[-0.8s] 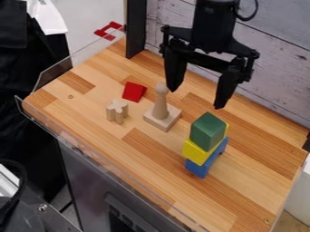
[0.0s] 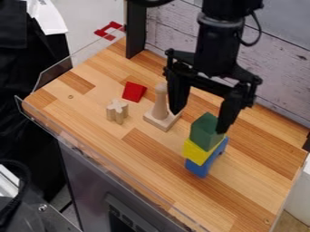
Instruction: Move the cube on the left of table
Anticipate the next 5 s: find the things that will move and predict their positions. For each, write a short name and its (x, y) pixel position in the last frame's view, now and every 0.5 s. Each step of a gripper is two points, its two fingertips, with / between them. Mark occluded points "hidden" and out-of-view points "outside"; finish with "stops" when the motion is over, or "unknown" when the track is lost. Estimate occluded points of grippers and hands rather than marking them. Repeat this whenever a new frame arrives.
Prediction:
green cube: (207, 131) (207, 132) (207, 132) (201, 120) (167, 61) (133, 49) (111, 64) (111, 74) (113, 84) (115, 94) (116, 99)
black robot gripper: (175, 114)/(220, 133) (179, 125)/(219, 142) (182, 135)/(218, 152) (180, 129)/(209, 142) (148, 74)/(176, 80) (115, 61)/(143, 65) (94, 75)/(120, 79) (94, 84)/(120, 89) (96, 94)/(121, 99) (98, 105)/(123, 109) (93, 105)/(126, 111)

